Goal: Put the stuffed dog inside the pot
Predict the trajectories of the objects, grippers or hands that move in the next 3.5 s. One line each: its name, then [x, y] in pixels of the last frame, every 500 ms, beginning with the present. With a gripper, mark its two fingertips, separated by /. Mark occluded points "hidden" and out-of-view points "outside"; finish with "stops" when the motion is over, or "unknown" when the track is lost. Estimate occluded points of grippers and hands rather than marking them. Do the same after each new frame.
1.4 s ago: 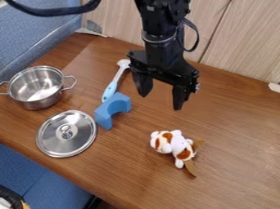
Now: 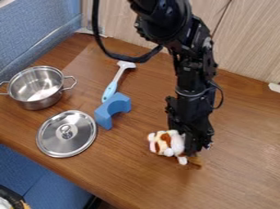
white and brown stuffed dog: [173, 146] [171, 146] [156, 125] [100, 98] [50, 76] [24, 73] [35, 80] [46, 85]
steel pot: [36, 88] [36, 88] [36, 88] [36, 88] [36, 88] [36, 87] [40, 87] [47, 87]
black robot gripper: [181, 147]/[191, 155] [178, 147]/[188, 154] [163, 124]/[173, 130] [106, 96]/[117, 100] [53, 74]/[65, 76] [23, 72]/[37, 73] [36, 79]/[50, 81] [43, 83]/[65, 87]

